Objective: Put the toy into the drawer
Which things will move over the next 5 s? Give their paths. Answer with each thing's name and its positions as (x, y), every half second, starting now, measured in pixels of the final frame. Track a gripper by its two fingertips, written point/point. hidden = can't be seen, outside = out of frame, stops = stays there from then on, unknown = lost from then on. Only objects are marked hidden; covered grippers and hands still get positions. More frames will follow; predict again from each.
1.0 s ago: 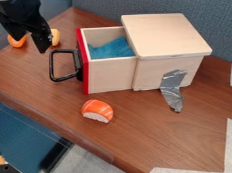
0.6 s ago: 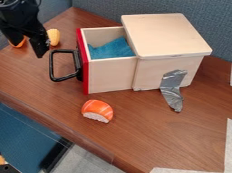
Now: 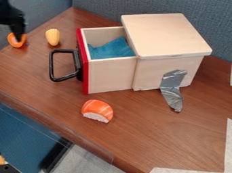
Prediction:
yellow and white toy: hidden hidden hidden hidden hidden hidden hidden hidden (62, 29) (87, 27) (105, 31)
black robot gripper: (0, 32)/(19, 42) outside outside outside outside outside outside outside (59, 24)/(69, 26) (83, 24)/(93, 25) (96, 25)/(109, 26)

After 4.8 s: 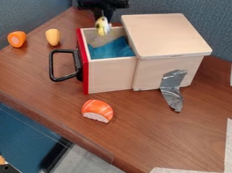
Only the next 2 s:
yellow and white toy: (103, 26) (109, 39) (112, 47) stops
black robot gripper: (98, 24)/(108, 24) (91, 28)/(111, 28) (69, 22)/(98, 23) (36, 30)/(62, 37) (17, 39)/(37, 53)

